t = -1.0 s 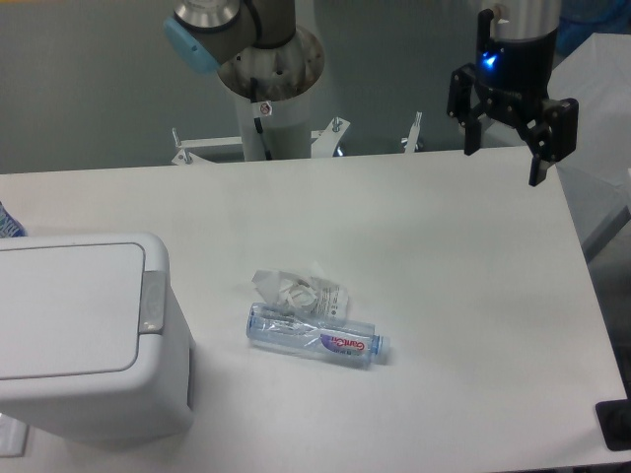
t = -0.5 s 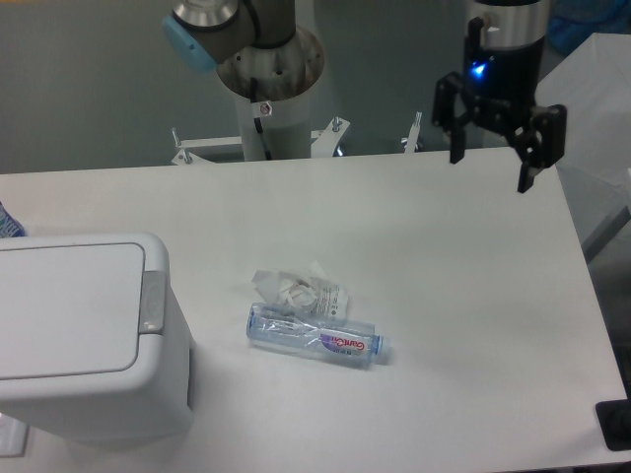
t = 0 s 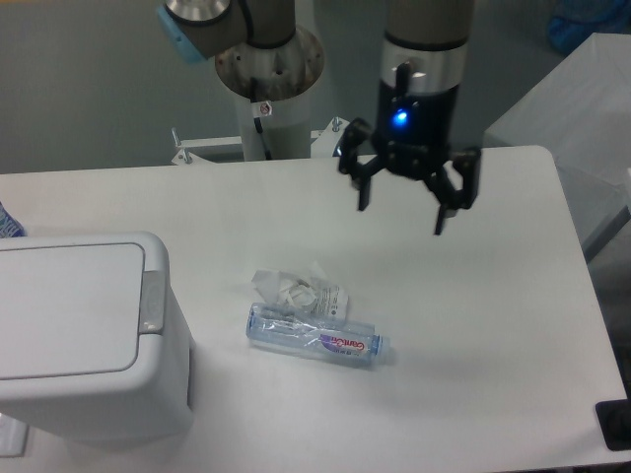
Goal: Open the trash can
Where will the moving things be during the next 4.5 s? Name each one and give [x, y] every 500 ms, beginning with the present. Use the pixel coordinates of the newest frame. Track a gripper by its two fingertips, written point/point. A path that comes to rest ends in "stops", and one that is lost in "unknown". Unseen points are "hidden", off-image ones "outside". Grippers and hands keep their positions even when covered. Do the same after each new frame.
gripper: [436, 231]/[365, 210] [355, 250]/[278, 236] [281, 289]/[201, 289] [246, 317]/[166, 321] [235, 314]/[156, 319] [235, 314]/[156, 320] [236, 316]/[158, 322] [236, 318]/[157, 323] [242, 318]/[164, 324] [251, 317]/[169, 324]

